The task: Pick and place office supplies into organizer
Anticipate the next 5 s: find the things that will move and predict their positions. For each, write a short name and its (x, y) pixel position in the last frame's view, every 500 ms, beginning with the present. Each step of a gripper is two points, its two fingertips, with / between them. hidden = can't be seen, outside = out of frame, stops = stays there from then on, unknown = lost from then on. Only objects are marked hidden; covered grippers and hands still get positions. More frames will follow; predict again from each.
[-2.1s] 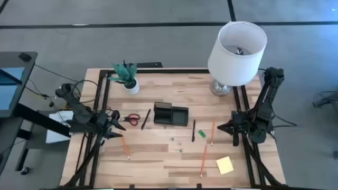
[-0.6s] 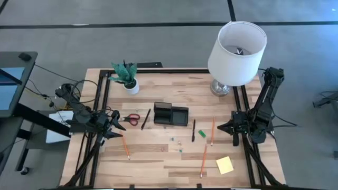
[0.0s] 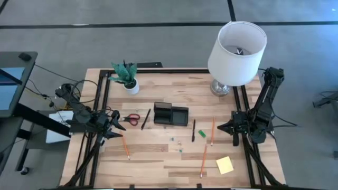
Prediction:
robot's left gripper: (126, 131)/(123, 136) (126, 129)/(124, 134) (127, 128)/(124, 132) (126, 120)/(124, 125) (126, 112)/(126, 118) (135, 120)/(136, 125) (137, 121)/(138, 126) (139, 123)/(140, 127) (139, 127)/(140, 132) stops
robot's right gripper: (217, 127)/(217, 127) (217, 127)/(217, 127) (218, 117)/(218, 117) (216, 109)/(216, 109) (214, 104)/(214, 104) (214, 116)/(214, 116) (208, 141)/(208, 141) (196, 154)/(196, 154) (172, 145)/(172, 145) (207, 147)/(207, 147) (209, 150)/(209, 150)

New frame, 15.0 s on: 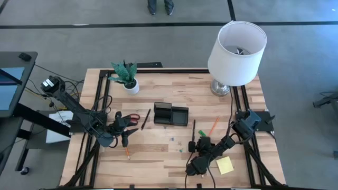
orange pencil: (212, 129) (212, 129) (212, 129) (212, 129) (206, 128) (206, 132) (203, 139) (187, 144) (170, 141) (166, 122) (166, 111)
robot's right gripper: (204, 140)/(209, 141) (205, 139)/(209, 140) (206, 141)/(210, 142) (206, 142)/(210, 143) (208, 143)/(208, 143) (206, 150)/(206, 150) (204, 152)/(204, 152) (191, 156)/(191, 156) (180, 151)/(180, 151) (177, 131)/(177, 131) (175, 119)/(175, 119)

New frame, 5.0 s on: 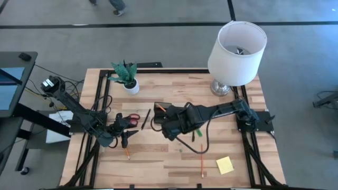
robot's right gripper: (175, 119)/(175, 119) (177, 119)/(177, 119) (177, 110)/(177, 110) (176, 106)/(177, 105) (177, 103)/(178, 102) (185, 110)/(186, 109) (187, 179)/(187, 176) (201, 189)/(203, 188) (199, 186)/(201, 185) (199, 184)/(201, 183) (204, 185)/(206, 184)

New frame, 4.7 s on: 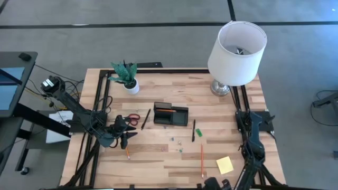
orange pencil: (202, 160) (202, 160) (202, 160) (202, 160) (202, 160) (202, 159) (200, 159) (198, 159) (193, 162) (187, 166) (182, 170)
robot's right gripper: (203, 187)/(206, 186) (203, 183)/(205, 182) (200, 179)/(202, 178) (202, 178)/(204, 177) (202, 177)/(204, 176) (199, 174)/(202, 173) (201, 177)/(203, 176) (202, 177)/(203, 177) (200, 181)/(200, 181) (195, 179)/(195, 179) (189, 180)/(189, 180)

